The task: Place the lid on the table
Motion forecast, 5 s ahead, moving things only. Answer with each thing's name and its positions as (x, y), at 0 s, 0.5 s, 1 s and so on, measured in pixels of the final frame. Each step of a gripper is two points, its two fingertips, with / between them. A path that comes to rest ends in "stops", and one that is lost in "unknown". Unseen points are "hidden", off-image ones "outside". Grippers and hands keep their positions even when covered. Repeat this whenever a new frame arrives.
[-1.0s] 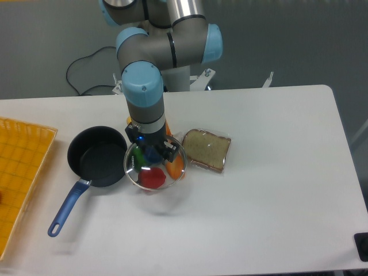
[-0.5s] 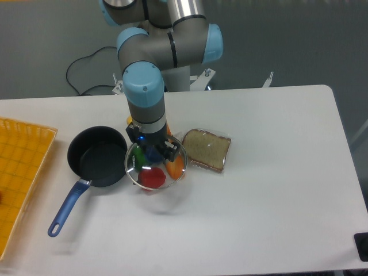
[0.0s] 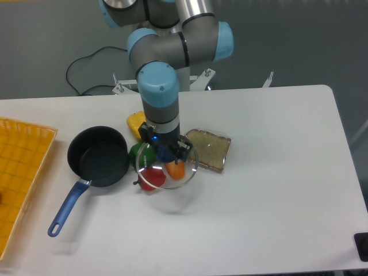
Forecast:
glass lid with blue knob: (167, 163) (180, 166) (190, 177) (200, 190) (203, 196) (206, 203) (207, 206) (207, 209) stops
gripper: (174, 162)/(156, 154) (188, 163)/(170, 154) (197, 175)/(179, 167) (211, 189)/(193, 181) (215, 199)/(197, 190) (215, 203)/(197, 194) (216, 207)/(198, 198) (216, 210)/(198, 201) (216, 211)/(198, 203) stops

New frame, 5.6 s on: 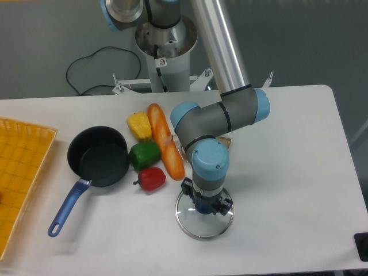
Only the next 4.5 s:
gripper: (213, 212)/(195, 203) (213, 212)/(195, 203) (214, 212)/(194, 202) (215, 213)/(193, 202) (217, 213)/(191, 200) (218, 211)/(190, 198) (222, 205)/(193, 192) (223, 191)/(197, 172) (232, 182)/(211, 158) (240, 174)/(219, 149)

